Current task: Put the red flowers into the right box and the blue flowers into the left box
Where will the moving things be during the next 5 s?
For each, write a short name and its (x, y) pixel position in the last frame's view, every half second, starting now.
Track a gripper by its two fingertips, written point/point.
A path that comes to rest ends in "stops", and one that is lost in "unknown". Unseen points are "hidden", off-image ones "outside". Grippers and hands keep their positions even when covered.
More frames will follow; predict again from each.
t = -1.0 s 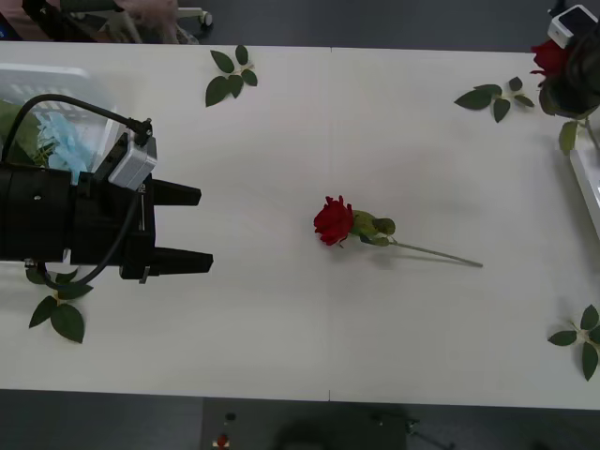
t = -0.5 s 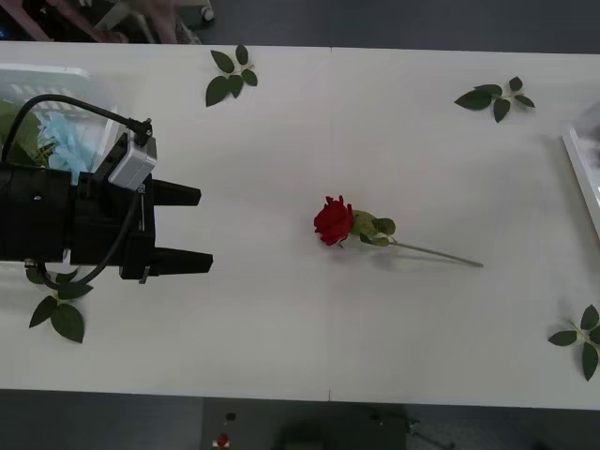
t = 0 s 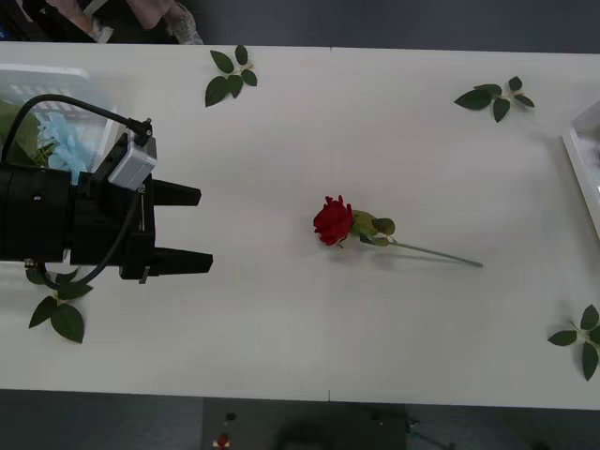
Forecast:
red rose: (381, 232) (381, 232) (381, 232) (381, 232) (381, 232) (381, 232) (382, 229) (402, 209) (474, 143) hidden hidden
right gripper: outside outside (500, 150)/(522, 125) (456, 227)/(478, 198) (405, 260)/(422, 228) (383, 257)/(396, 226) (383, 242)/(388, 230) (399, 217)/(403, 210) (465, 144)/(471, 139) outside outside

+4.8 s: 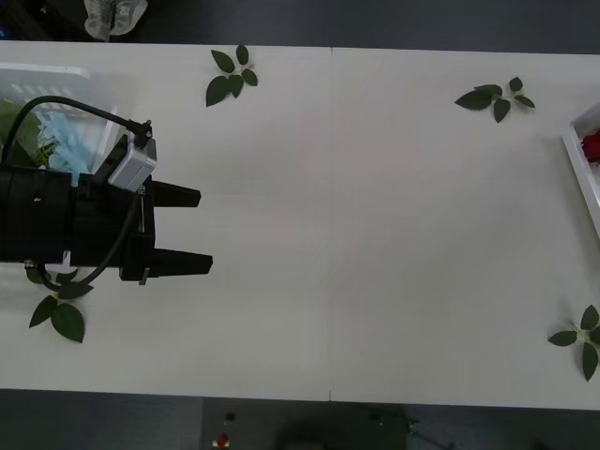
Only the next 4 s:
right gripper: outside outside outside (589, 103)/(598, 66) (488, 168)/(492, 123) (395, 225)/(394, 174) (337, 246)/(334, 190) (318, 242)/(321, 186) (318, 243)/(321, 179)

